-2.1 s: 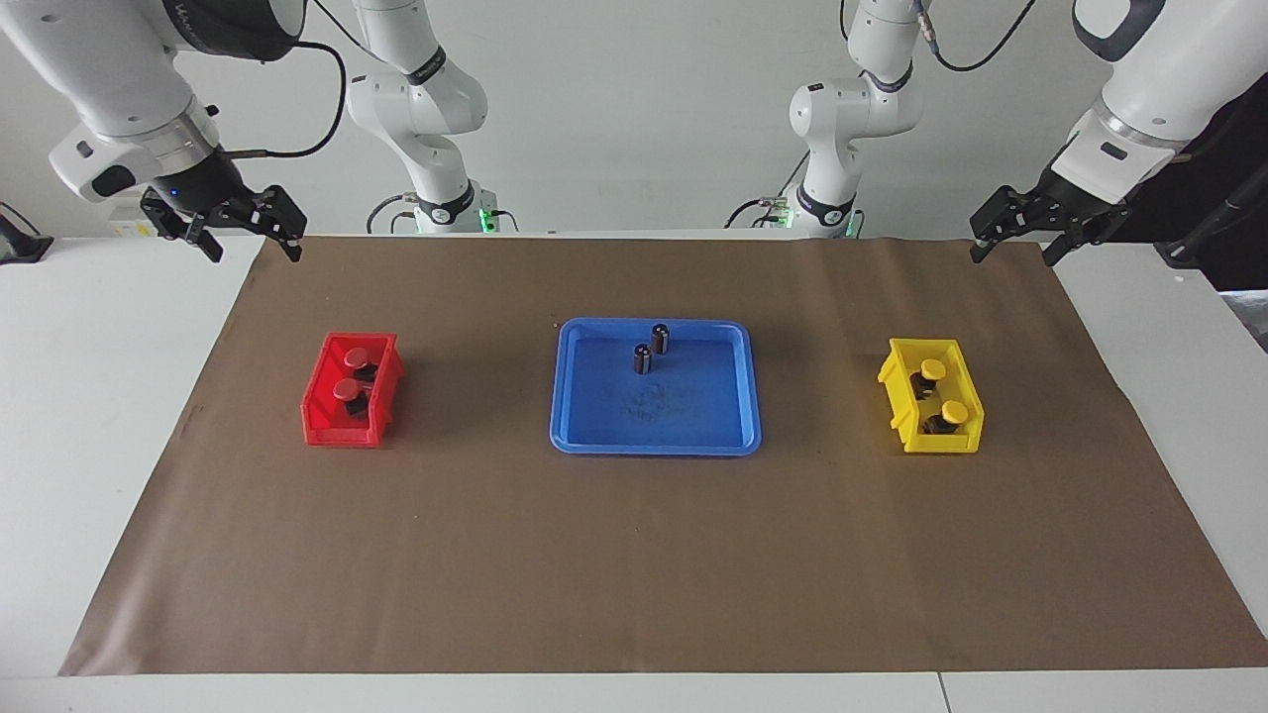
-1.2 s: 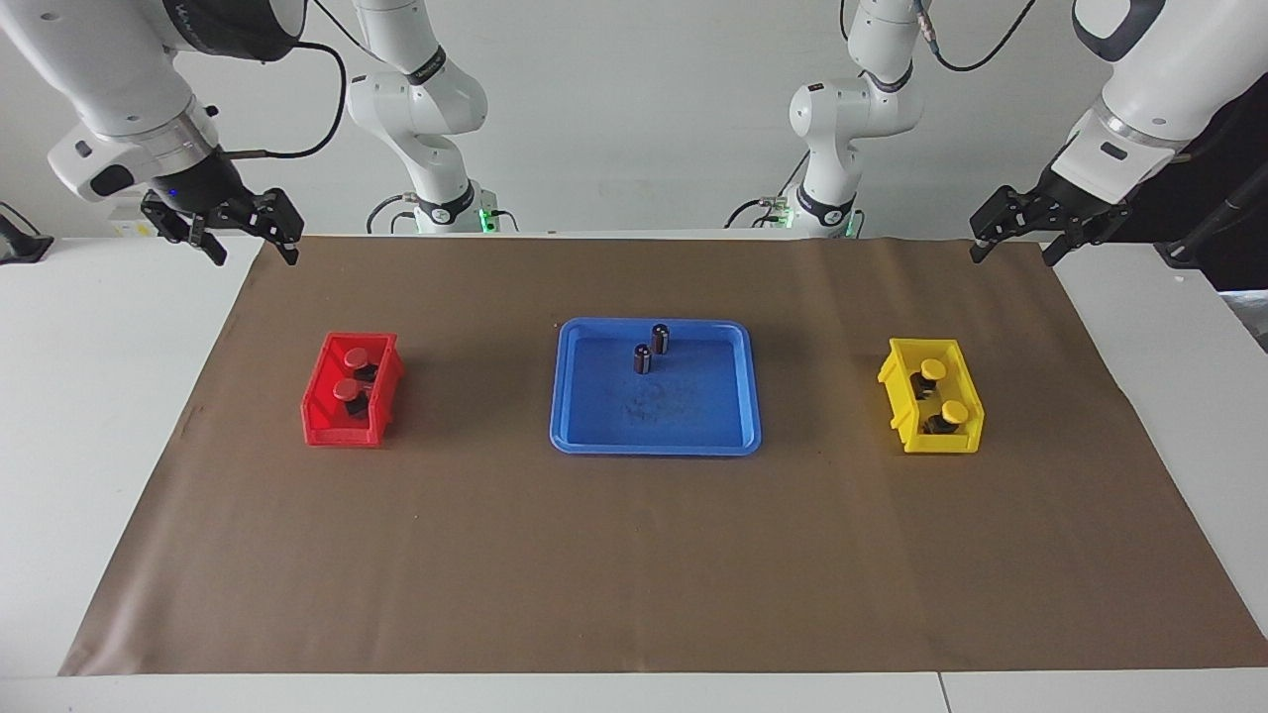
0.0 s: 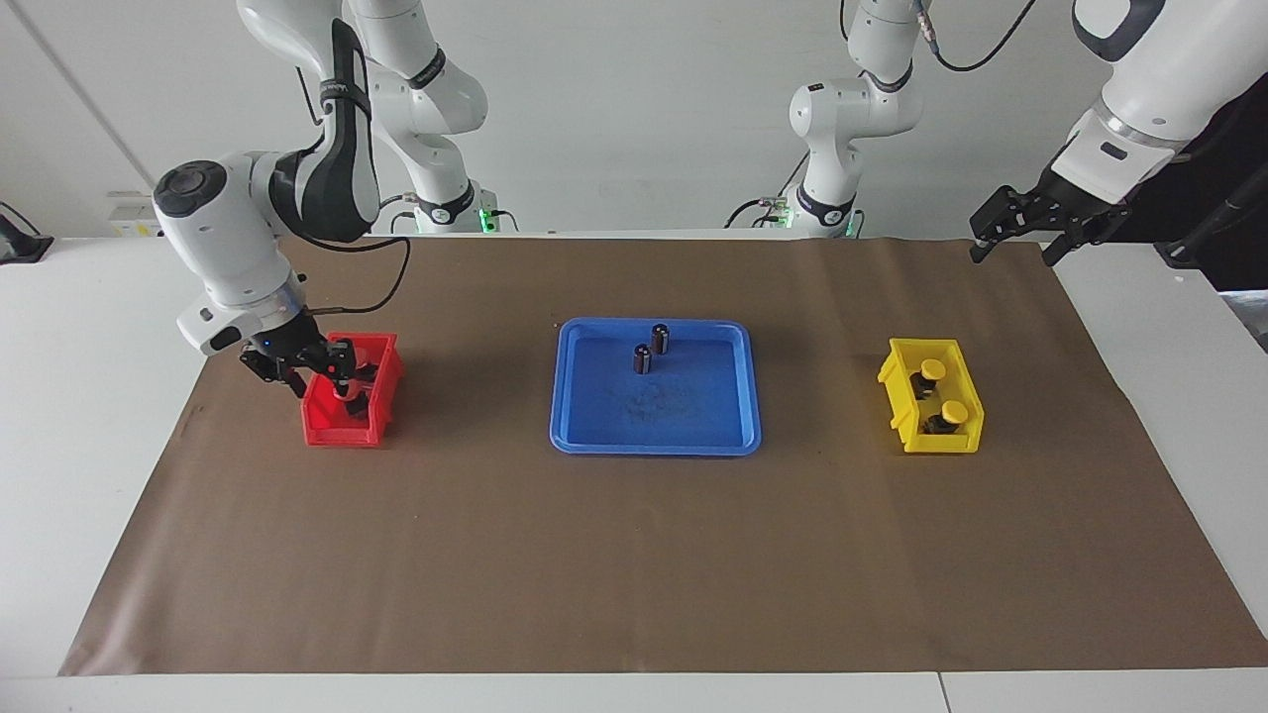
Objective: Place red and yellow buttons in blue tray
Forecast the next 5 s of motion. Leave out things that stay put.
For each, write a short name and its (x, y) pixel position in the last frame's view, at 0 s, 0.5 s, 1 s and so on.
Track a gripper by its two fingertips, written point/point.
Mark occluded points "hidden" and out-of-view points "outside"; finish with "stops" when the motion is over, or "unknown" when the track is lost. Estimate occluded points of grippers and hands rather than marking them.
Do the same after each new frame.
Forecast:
red push button: (353, 398) (353, 398) (353, 398) (353, 398) (365, 397) (446, 392) (607, 390) (632, 398) stops
robot's left gripper: (980, 257)/(1048, 260) (980, 257)/(1048, 260) (980, 257)/(1048, 260) (980, 257)/(1048, 260) (992, 258)/(1059, 259) (1012, 336)/(1072, 331) (966, 392)/(1009, 385) (949, 404)/(989, 396) (938, 412)/(976, 405) (935, 418)/(971, 410) (935, 418)/(966, 411)
robot's right gripper: (307, 396)/(346, 395) (321, 401)/(357, 401) (326, 399)/(361, 397) (331, 397)/(363, 395) (323, 388)/(349, 386) (446, 394)/(475, 392) (600, 384)/(626, 386) (625, 391)/(650, 394) (606, 395)/(650, 399) (405, 369)/(457, 369) (323, 338)/(367, 333)

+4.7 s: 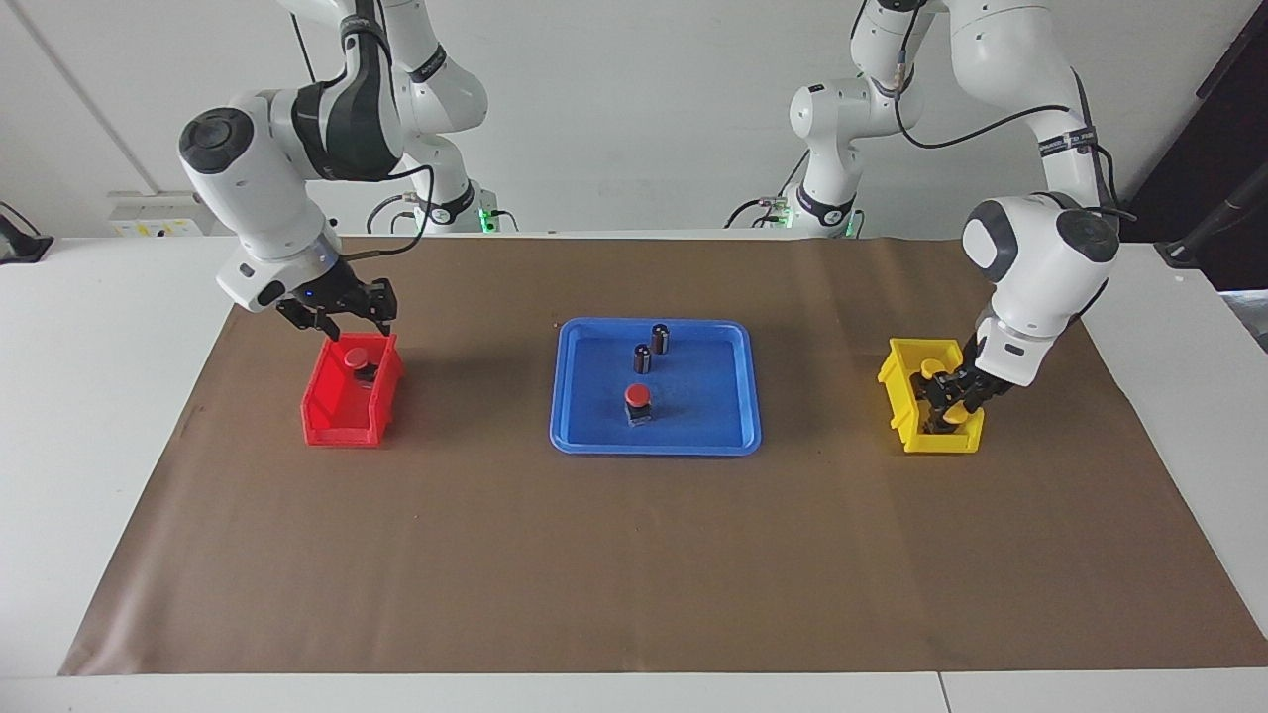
red push button: (361, 366) (361, 366) (361, 366) (361, 366) (361, 366) (361, 366) (364, 362) (370, 356) (522, 375) (580, 399) (583, 405)
yellow push button: (947, 418) (948, 417) (952, 408) (941, 377) (838, 384) (735, 391) (691, 395) stops
robot's left gripper: (937, 418)/(969, 411) (936, 421)/(963, 415) (949, 405)/(970, 400) (934, 376)/(957, 370) (739, 384)/(763, 379) (692, 389)/(715, 384) (678, 396)/(700, 391) (677, 394)/(727, 380) (801, 314)/(863, 311) (953, 285)/(1016, 286) (931, 339)/(975, 338)
robot's right gripper: (338, 337)/(385, 332) (329, 349)/(371, 344) (330, 360)/(367, 356) (334, 367)/(370, 363) (342, 370)/(376, 366) (351, 368)/(375, 365) (334, 366)/(355, 362) (343, 353)/(368, 349) (516, 375)/(540, 375) (575, 403)/(596, 404) (573, 399)/(599, 401)

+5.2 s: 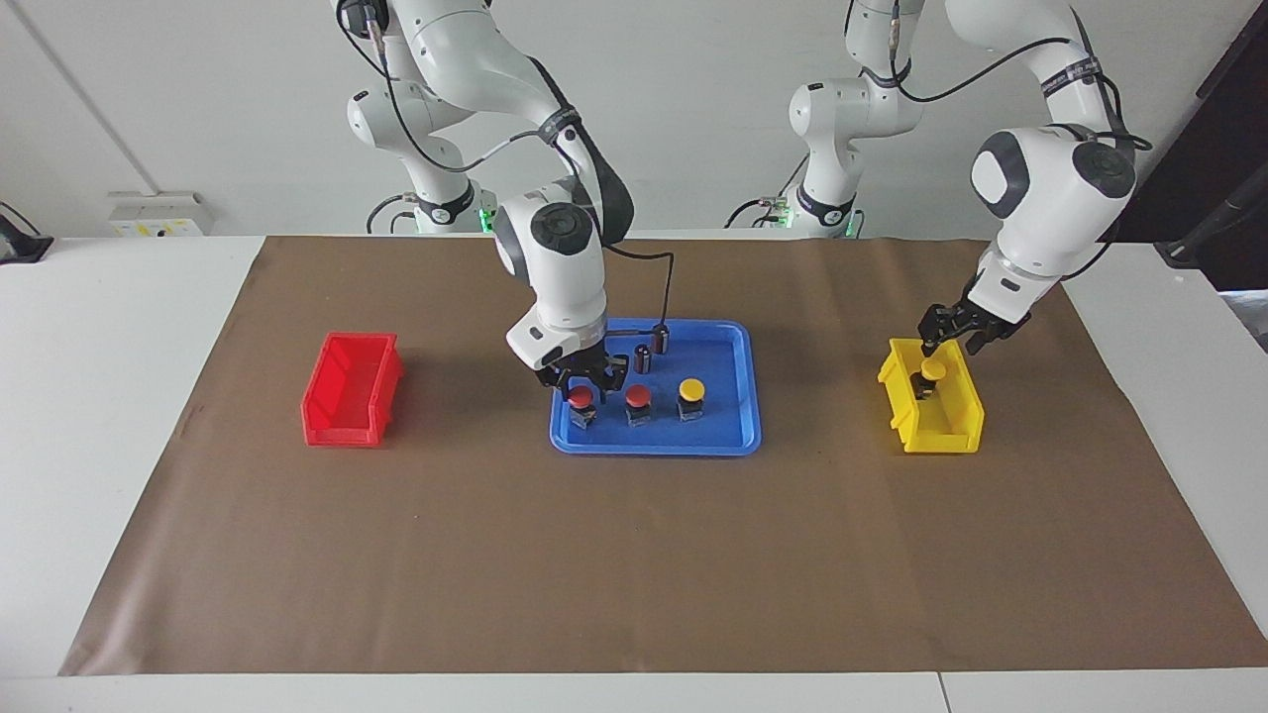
yellow push button: (927, 378) (927, 378) (927, 378) (934, 381) (948, 347) (775, 380) (737, 389) (733, 398) stops
robot's left gripper: (929, 354)/(970, 351) (925, 371)/(964, 368) (916, 377)/(954, 374) (926, 379)/(947, 377) (952, 340)/(975, 336) (768, 378)/(789, 371) (727, 388)/(747, 381) (723, 397)/(743, 390) (717, 393)/(761, 377) (818, 356)/(875, 343) (973, 300)/(1037, 298)
robot's right gripper: (569, 398)/(601, 400) (548, 388)/(603, 393) (403, 328)/(465, 340) (249, 246)/(317, 255) (215, 248)/(286, 252) stops

